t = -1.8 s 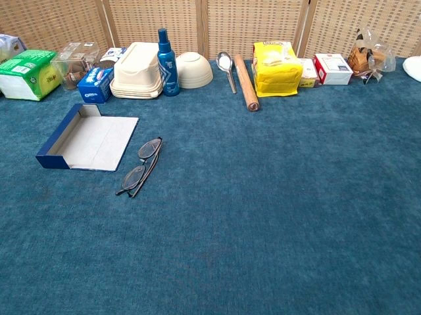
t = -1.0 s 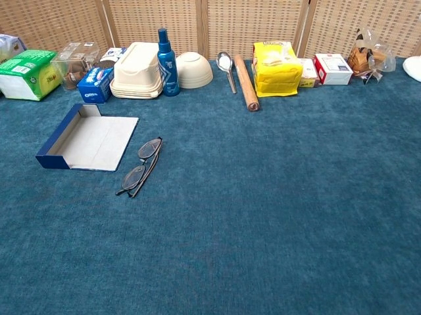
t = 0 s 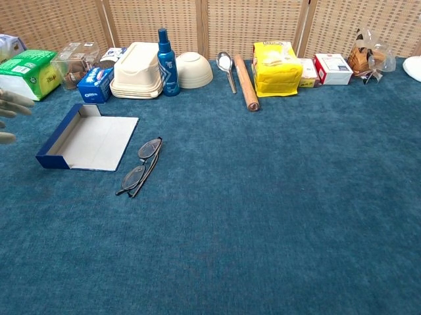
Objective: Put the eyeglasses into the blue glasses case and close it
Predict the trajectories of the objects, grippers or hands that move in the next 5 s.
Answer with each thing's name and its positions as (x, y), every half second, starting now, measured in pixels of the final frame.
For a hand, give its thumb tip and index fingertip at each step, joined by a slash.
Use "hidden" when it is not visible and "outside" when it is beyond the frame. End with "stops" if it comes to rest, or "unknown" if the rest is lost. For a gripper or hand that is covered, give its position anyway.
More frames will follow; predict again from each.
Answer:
blue glasses case: (89, 140) (89, 140) (103, 137) (122, 137) (134, 147) (137, 155) stops
thin-framed eyeglasses: (141, 167) (141, 167) (142, 168) (143, 171) (137, 184) (129, 195) stops
five-fingered robot hand: (14, 138)/(34, 104) (56, 132)/(69, 104) (92, 121)/(102, 96) (126, 113)/(137, 89) (149, 119)/(164, 94) (154, 122)/(172, 93) (133, 125)/(155, 93) (96, 159)/(121, 128) (75, 203)/(99, 169) (106, 205)/(126, 171) (123, 203)/(141, 175)

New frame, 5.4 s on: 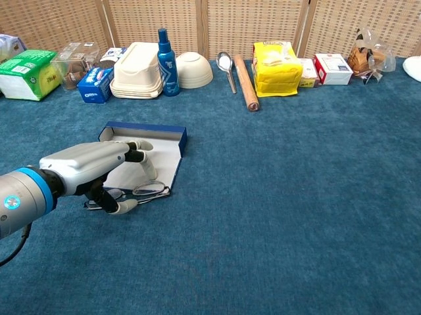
thin-framed eyeglasses: (128, 196) (123, 197) (120, 197) (120, 197) (119, 197) (114, 194) (113, 177) (127, 155) (139, 152) stops
five-fingered robot hand: (136, 202)/(153, 179) (126, 196)/(141, 178) (117, 193)/(130, 179) (113, 198)/(127, 185) (113, 201)/(124, 192) (107, 195)/(113, 195) (106, 174)/(112, 178) (120, 152)/(127, 154) (136, 147)/(144, 146) (139, 146)/(151, 135) (123, 151)/(141, 107)

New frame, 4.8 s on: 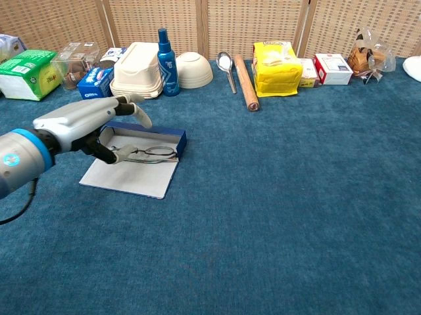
blue glasses case: (135, 159) (135, 159) (135, 159) (135, 159) (135, 159) (135, 159) (135, 165) (134, 188) (133, 193) (135, 198) (131, 213)
thin-framed eyeglasses: (141, 154) (141, 154) (142, 152) (143, 147) (144, 146) (144, 146) (145, 151) (139, 171) (139, 176) (143, 181) (142, 195)
five-fingered robot hand: (134, 148)/(149, 127) (122, 153)/(141, 98) (134, 153)/(152, 102) (141, 146)/(159, 96) (140, 151)/(158, 102) (141, 157)/(165, 111) (143, 164)/(170, 123) (130, 183)/(161, 138) (137, 181)/(168, 135) (158, 188)/(189, 141) (158, 203)/(195, 153)

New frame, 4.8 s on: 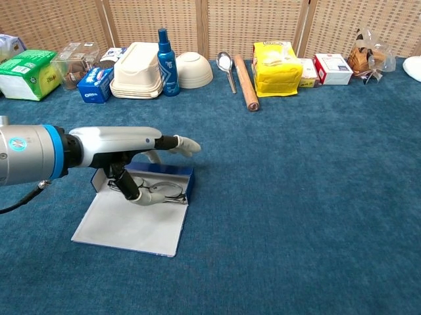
blue glasses case: (135, 208) (125, 220) (118, 231) (111, 240) (90, 255) (74, 266) (68, 270) (66, 272) (67, 277) (66, 280) (65, 282)
thin-framed eyeglasses: (147, 191) (135, 200) (128, 208) (124, 217) (106, 230) (91, 242) (81, 250) (78, 252) (77, 261) (75, 269) (72, 272)
five-fingered robot hand: (164, 198)/(200, 149) (149, 211)/(188, 160) (145, 224)/(188, 171) (146, 236)/(193, 181) (121, 251)/(173, 193) (105, 267)/(161, 204) (89, 270)/(145, 204) (68, 271)/(123, 204) (60, 289)/(120, 217) (56, 300)/(118, 225) (50, 302)/(112, 224)

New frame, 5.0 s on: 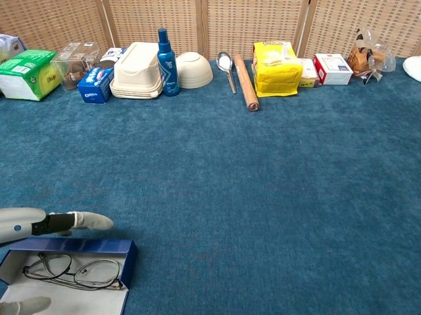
five-fingered robot hand: (50, 302)/(112, 224) (21, 286)/(81, 198) (4, 301)/(61, 211) (0, 314)/(40, 240) (0, 314)/(13, 264) (0, 314)/(17, 270) (0, 314)/(31, 280) (0, 314)/(37, 289) (0, 314)/(34, 294) (0, 314)/(39, 295) (2, 314)/(50, 290)

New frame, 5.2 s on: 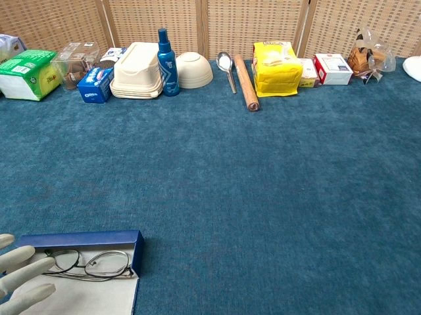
blue glasses case: (74, 278) (82, 273) (94, 266) (107, 252) (116, 239) (119, 234) (119, 233) (119, 233) (117, 234) (116, 230) (117, 224)
thin-framed eyeglasses: (82, 265) (91, 259) (105, 247) (119, 236) (126, 232) (130, 230) (130, 230) (129, 230) (127, 230) (126, 228) (127, 226)
five-fingered robot hand: (3, 314)/(55, 287) (7, 314)/(57, 270) (18, 314)/(71, 240) (31, 291)/(84, 212) (53, 279)/(97, 196) (76, 274)/(113, 205) (86, 264)/(104, 232) (87, 263)/(91, 252) (77, 266)/(77, 260) (72, 258)/(71, 251) (74, 242)/(73, 236)

